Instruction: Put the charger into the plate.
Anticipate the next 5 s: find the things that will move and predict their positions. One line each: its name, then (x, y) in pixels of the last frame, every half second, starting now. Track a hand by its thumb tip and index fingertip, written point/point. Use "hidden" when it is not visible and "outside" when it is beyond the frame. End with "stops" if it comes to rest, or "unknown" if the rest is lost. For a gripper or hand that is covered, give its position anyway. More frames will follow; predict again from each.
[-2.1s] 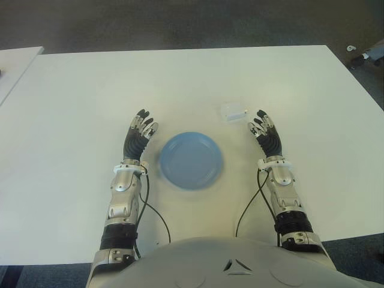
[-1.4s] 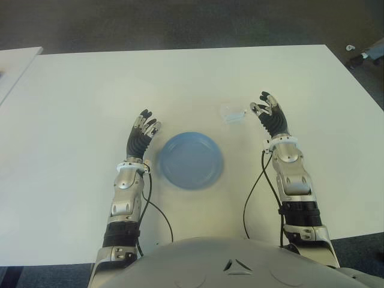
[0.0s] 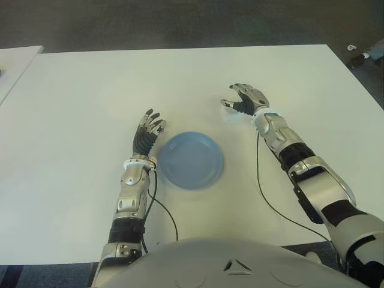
white charger: (233, 112) (233, 112) (233, 112) (233, 112) (234, 112) (234, 113) (237, 113) (241, 115) stops
right robot hand: (221, 101)/(230, 87) (214, 112)/(221, 99) (218, 115)/(226, 103) (219, 115)/(226, 103) (220, 116)/(225, 104) (221, 119)/(225, 106) (223, 119)/(228, 106) (226, 119)/(231, 105) (227, 118)/(231, 104) (229, 109)/(230, 96) (220, 103)/(223, 91)

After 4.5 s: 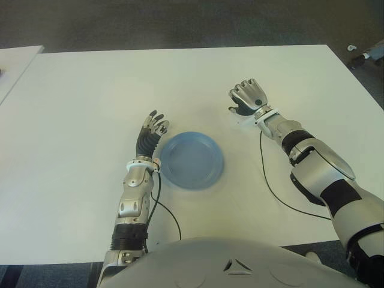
right robot hand: (229, 109)/(230, 96) (220, 103)/(223, 91) (215, 100)/(218, 88) (222, 102)/(224, 90) (230, 105)/(229, 91) (237, 107)/(236, 93) (244, 110)/(243, 95) (244, 113)/(244, 97) (242, 116)/(242, 100) (241, 118)/(240, 102) (238, 119)/(237, 103)

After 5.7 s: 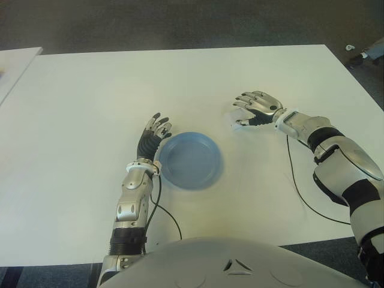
white charger: (239, 118) (227, 130) (214, 145) (212, 149) stops
blue plate: (191, 161) (187, 165) (181, 173) (175, 184) (172, 189) stops
left robot hand: (170, 124)/(160, 113) (172, 124)/(161, 113) (174, 125)/(163, 113) (176, 126)/(166, 114) (178, 126)/(168, 114) (178, 126)/(168, 114) (179, 127)/(169, 115) (179, 127)/(169, 115) stops
right robot hand: (236, 122)/(233, 104) (223, 135)/(217, 119) (211, 150)/(203, 134) (205, 146)/(203, 129) (206, 143)/(206, 126) (209, 141)/(209, 124) (214, 140)/(213, 123) (221, 139)/(217, 123) (223, 138)/(216, 121) (224, 140)/(214, 122) (226, 147)/(213, 126)

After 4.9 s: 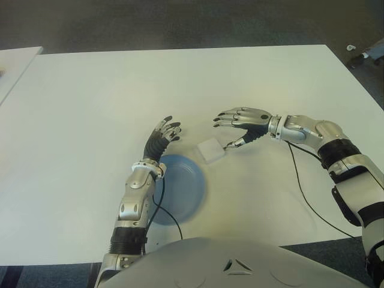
right robot hand: (226, 146)/(214, 126) (224, 149)/(210, 128) (223, 155)/(206, 134) (219, 158)/(203, 138) (217, 161)/(201, 141) (214, 162)/(199, 142) (213, 163)/(198, 141) (212, 163)/(198, 141) (212, 163)/(199, 141) (213, 163)/(202, 140) (214, 165)/(207, 138)

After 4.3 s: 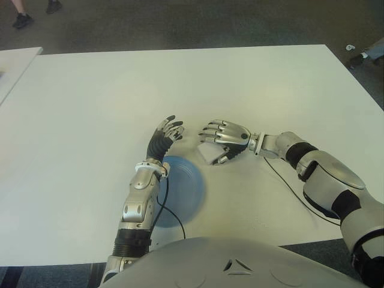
white charger: (211, 152) (211, 151) (212, 150) (212, 149) (212, 148) (213, 140) (212, 136) stops
left robot hand: (183, 127)/(175, 116) (181, 124)/(171, 113) (179, 122)/(168, 110) (175, 119)/(164, 107) (171, 117)/(159, 104) (165, 116)/(153, 102) (163, 115)/(151, 101) stops
right robot hand: (212, 163)/(200, 141) (214, 164)/(205, 139) (215, 166)/(209, 137) (216, 165)/(211, 136) (213, 159)/(211, 133) (209, 142)/(213, 121) (206, 139)/(214, 115) (206, 144)/(213, 118) (210, 149)/(210, 123) (213, 153)/(207, 127) (215, 153)/(205, 128)

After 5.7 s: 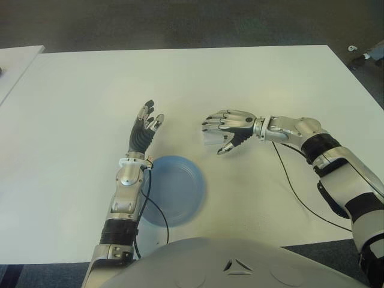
right robot hand: (218, 153)/(202, 130) (216, 151)/(201, 127) (214, 148)/(200, 125) (210, 144)/(198, 119) (206, 140)/(196, 114) (203, 136)/(195, 110) (204, 138)/(197, 113) (205, 139)/(200, 116) (209, 141)/(204, 119) (210, 143)/(205, 121) (212, 143)/(207, 122)

